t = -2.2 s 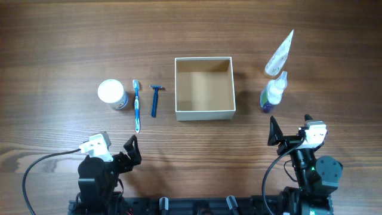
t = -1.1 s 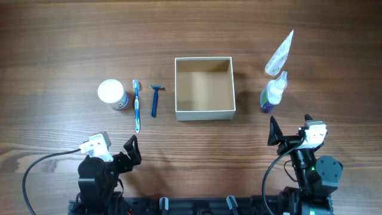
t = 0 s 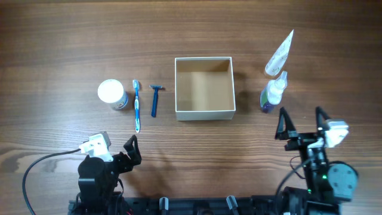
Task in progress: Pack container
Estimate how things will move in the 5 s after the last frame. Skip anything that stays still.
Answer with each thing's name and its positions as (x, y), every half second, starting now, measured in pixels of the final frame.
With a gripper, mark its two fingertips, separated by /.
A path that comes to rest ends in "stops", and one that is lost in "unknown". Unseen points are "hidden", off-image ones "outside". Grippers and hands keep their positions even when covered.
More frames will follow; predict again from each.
white tube: (279, 57) (279, 57) (279, 57) (279, 57) (279, 57) (280, 58) (257, 58) (233, 57) (223, 59) (222, 63) (221, 65)
robot's right gripper: (282, 110)/(314, 109) (292, 69)/(325, 74) (286, 40)/(317, 47) (281, 42)/(304, 50) (279, 50)/(293, 55) (287, 53)/(288, 54) (285, 39)/(287, 39) (238, 66)/(240, 66) (223, 61)/(226, 61) (223, 54)/(247, 54) (282, 72)/(307, 80)

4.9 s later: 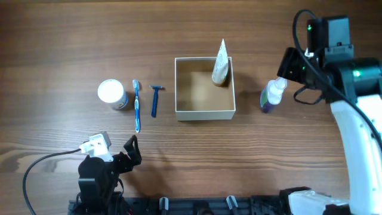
soap pump bottle: (273, 94) (273, 95) (273, 96) (273, 97) (261, 93) (231, 90) (215, 81) stops
robot's left gripper: (108, 144)/(135, 137) (108, 144)/(135, 137) (108, 144)/(135, 137) (108, 144)/(135, 137) (108, 144)/(135, 137) (108, 144)/(135, 137) (108, 144)/(135, 137) (108, 144)/(135, 137) (106, 144)/(133, 136) (112, 132)/(137, 128) (100, 110)/(129, 100)
robot's right gripper: (285, 66)/(311, 73) (268, 86)/(289, 91) (267, 88)/(285, 92) (272, 89)/(283, 92) (270, 86)/(284, 87) (230, 77)/(243, 75) (222, 75)/(230, 75) (233, 75)/(261, 77) (291, 67)/(319, 85) stops

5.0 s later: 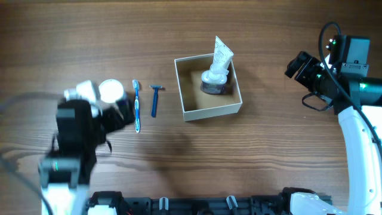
white round jar: (113, 94) (113, 94) (113, 94) (113, 94) (117, 80) (144, 77) (177, 76) (191, 76) stops
robot's left gripper: (100, 110)/(129, 100) (94, 88)/(125, 80) (96, 97)/(124, 88) (102, 95)/(121, 90) (100, 90)/(121, 85) (150, 64)/(175, 64) (177, 71)/(199, 70) (179, 72)/(202, 72) (169, 71)/(198, 69) (174, 98)/(199, 97) (180, 103)/(188, 103)

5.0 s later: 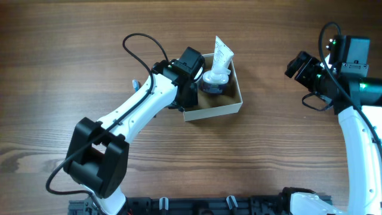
white tube: (221, 61) (218, 62) (214, 64) stops
soap pump bottle: (215, 81) (210, 82) (204, 83) stops
white round jar: (192, 75) (188, 74) (184, 72) stops
blue and white toothbrush: (137, 106) (137, 106) (137, 106) (137, 106) (137, 106) (137, 106) (137, 106) (137, 106) (135, 104) (133, 101) (148, 93)
white cardboard box: (208, 87) (202, 87) (194, 88) stops
robot's left gripper: (180, 103)/(189, 103) (171, 98)/(172, 98) (156, 95)/(173, 95) (163, 98)/(179, 97) (161, 101)/(178, 99) (120, 90)/(144, 83) (128, 98)/(144, 95) (127, 101)/(141, 99) (131, 106)/(140, 105) (133, 110)/(134, 110) (149, 84)/(150, 84)

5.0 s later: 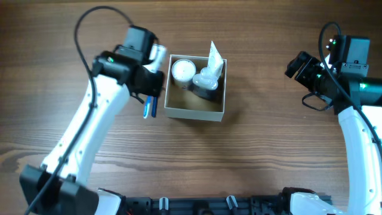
blue and white toothbrush: (150, 92) hidden hidden hidden (196, 105) stops
blue razor: (155, 100) hidden hidden hidden hidden hidden (155, 100) (155, 100) (155, 100) (155, 100) (152, 93)
robot's left gripper: (153, 84)/(153, 84) (191, 96)/(191, 97) (200, 100)/(200, 101) (203, 97)/(203, 100) (199, 92)/(198, 103) (184, 87)/(190, 97) (125, 74)/(145, 75) (136, 90)/(154, 89) (146, 96)/(163, 95) (149, 99)/(159, 99) (153, 98)/(154, 98)

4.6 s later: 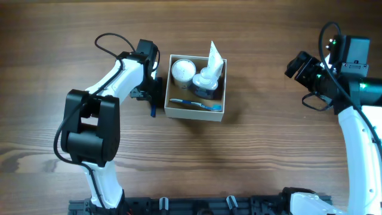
blue razor: (155, 100) (152, 91) (149, 81) (167, 88) (183, 96) (187, 99) (188, 100) stops
robot's left gripper: (150, 99)/(157, 99) (152, 99)/(153, 99) (150, 75)/(151, 75) (183, 83)/(184, 83) (188, 89)/(189, 92) (178, 69)/(192, 98) (102, 77)/(133, 73) (103, 82)/(131, 70) (94, 58)/(127, 56) (63, 87)/(108, 90) (95, 98)/(129, 102)

